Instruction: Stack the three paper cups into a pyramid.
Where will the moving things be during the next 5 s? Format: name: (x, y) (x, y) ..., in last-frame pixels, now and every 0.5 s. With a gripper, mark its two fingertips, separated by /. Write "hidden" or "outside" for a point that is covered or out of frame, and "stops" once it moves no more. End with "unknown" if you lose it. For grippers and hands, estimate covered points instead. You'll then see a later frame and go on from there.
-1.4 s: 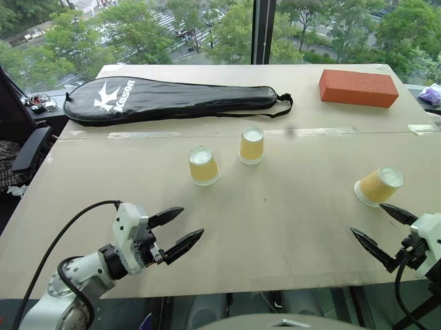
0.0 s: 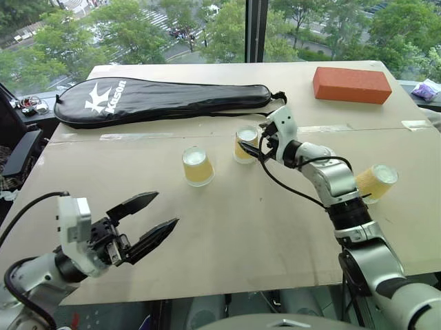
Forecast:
yellow paper cup: (246, 145) (263, 140) (311, 157) (300, 166) (300, 169) (300, 169) (301, 169) (303, 170) stops
yellow paper cup: (198, 167) (198, 167) (196, 168) (198, 167) (200, 166) (202, 166) (217, 166) (257, 167) (270, 168) (275, 168) (276, 171)
left gripper: (159, 193)/(179, 219) (166, 191)/(184, 219) (181, 190)/(196, 220) (186, 193)/(198, 223) (172, 177)/(192, 198) (189, 159)/(207, 174) (211, 158)/(224, 167) (253, 156)/(264, 169) (266, 157)/(277, 171) (271, 158)/(282, 172) (269, 157)/(280, 174)
right gripper: (238, 142)/(253, 128) (253, 138)/(270, 126) (300, 153)/(321, 142) (289, 162)/(310, 151) (290, 170)/(313, 148) (308, 212)/(326, 174) (313, 225)/(337, 188) (326, 227)/(359, 198) (332, 228)/(368, 201) (333, 227)/(369, 200) (341, 223)/(374, 195)

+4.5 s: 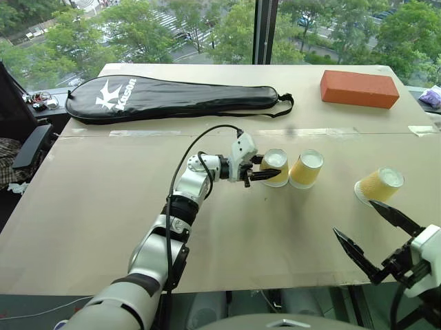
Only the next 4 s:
yellow paper cup: (378, 187) (378, 187) (378, 187) (378, 187) (380, 186) (367, 176) (326, 152) (305, 144) (300, 146)
left gripper: (271, 158)/(282, 172) (269, 157)/(280, 174) (266, 156)/(278, 177) (252, 171)/(259, 197) (247, 185)/(249, 218) (243, 186)/(245, 222) (230, 185)/(237, 217) (221, 185)/(232, 216) (216, 186)/(229, 216)
right gripper: (333, 227)/(369, 200) (341, 223)/(374, 195) (350, 219)/(378, 189) (366, 204)/(399, 182) (372, 185)/(404, 175) (356, 171)/(382, 161) (316, 152)/(340, 134) (296, 147)/(317, 123) (290, 157)/(312, 124)

